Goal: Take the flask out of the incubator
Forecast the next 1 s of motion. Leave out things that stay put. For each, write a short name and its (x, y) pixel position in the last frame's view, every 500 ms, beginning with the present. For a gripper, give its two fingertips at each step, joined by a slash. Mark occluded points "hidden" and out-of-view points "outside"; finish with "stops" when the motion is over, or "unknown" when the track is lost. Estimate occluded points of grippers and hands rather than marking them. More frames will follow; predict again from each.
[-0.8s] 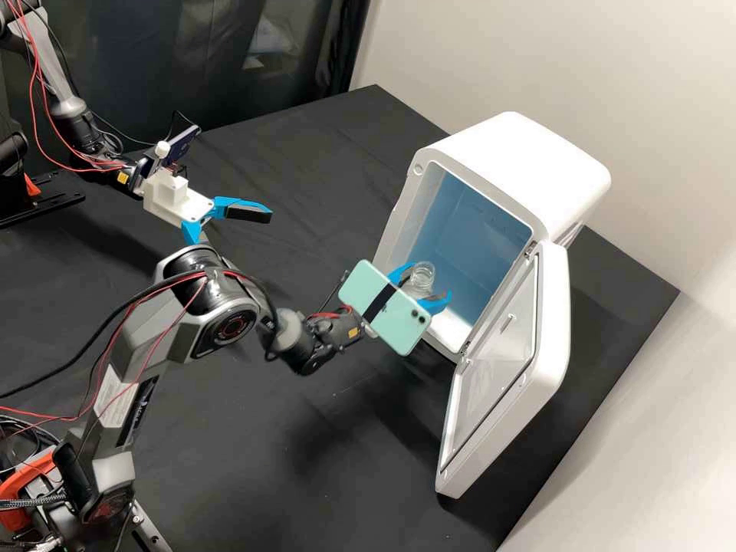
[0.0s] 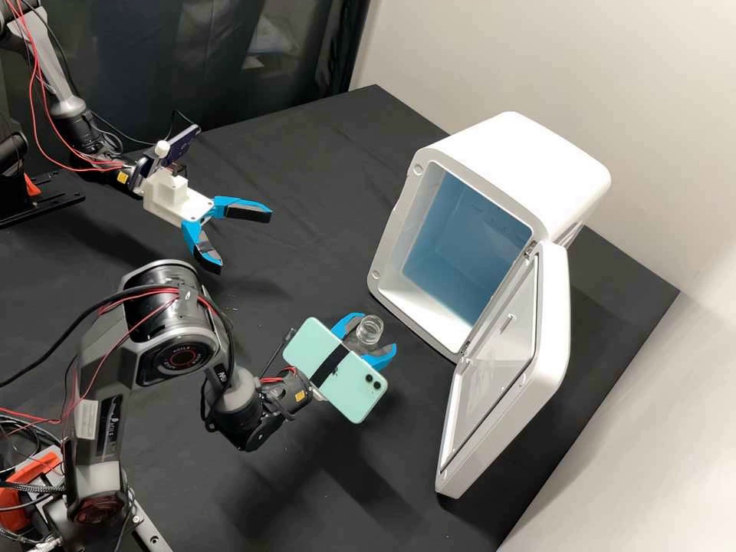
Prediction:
right gripper: (365, 314)/(396, 346) (350, 329)/(380, 360) (365, 332)/(394, 362)

